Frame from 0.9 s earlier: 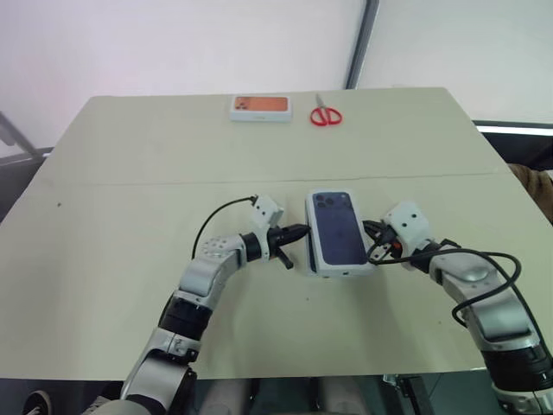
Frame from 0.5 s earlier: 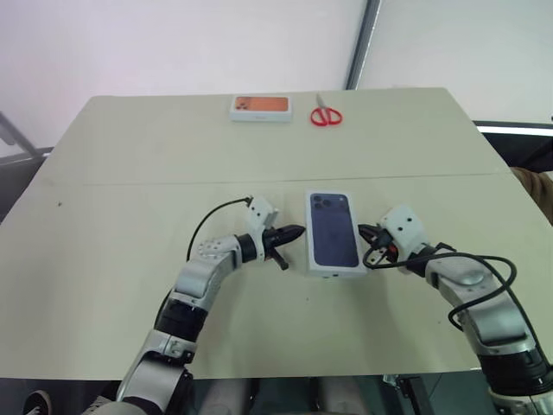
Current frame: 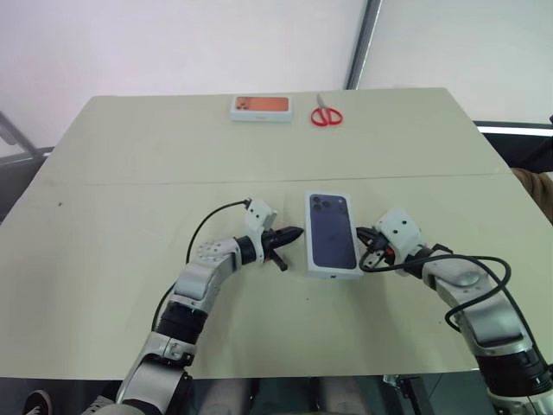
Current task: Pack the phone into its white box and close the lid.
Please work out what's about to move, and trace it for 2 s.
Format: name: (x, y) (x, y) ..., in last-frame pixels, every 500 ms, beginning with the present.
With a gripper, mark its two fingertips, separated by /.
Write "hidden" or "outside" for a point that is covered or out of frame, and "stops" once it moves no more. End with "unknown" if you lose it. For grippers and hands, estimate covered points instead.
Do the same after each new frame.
left gripper: (304, 230)/(302, 229) (307, 231)/(305, 230) (311, 232)/(308, 231) (302, 238)/(297, 233) (276, 227)/(257, 207)
right gripper: (355, 231)/(356, 227) (347, 237)/(348, 234) (339, 243)/(341, 241) (336, 248)/(342, 241) (338, 239)/(357, 212)

